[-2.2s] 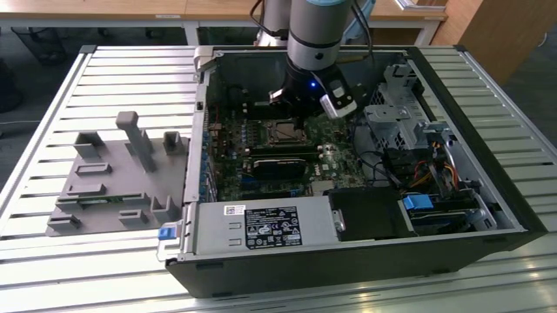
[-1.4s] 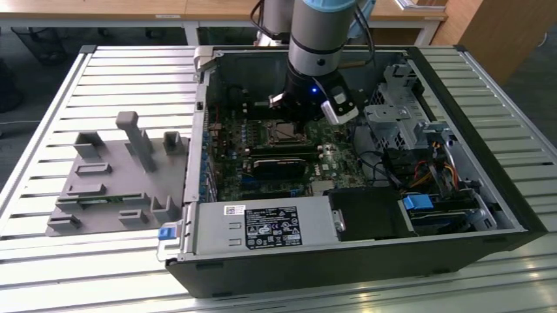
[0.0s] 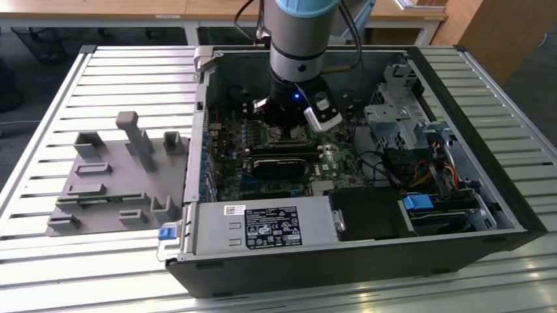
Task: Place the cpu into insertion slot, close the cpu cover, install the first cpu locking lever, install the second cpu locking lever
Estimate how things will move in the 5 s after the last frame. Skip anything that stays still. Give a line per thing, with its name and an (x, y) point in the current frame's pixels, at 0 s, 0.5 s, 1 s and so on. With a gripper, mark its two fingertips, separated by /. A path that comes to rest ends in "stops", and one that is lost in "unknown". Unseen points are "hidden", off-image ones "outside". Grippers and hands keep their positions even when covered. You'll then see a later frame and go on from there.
gripper: (285, 141)/(285, 141) (281, 142)/(281, 142) (281, 144)/(280, 144) (279, 144)/(279, 144) (276, 145)/(276, 145) (274, 147)/(274, 147) (274, 148)/(274, 148) (273, 149)/(273, 149) stops

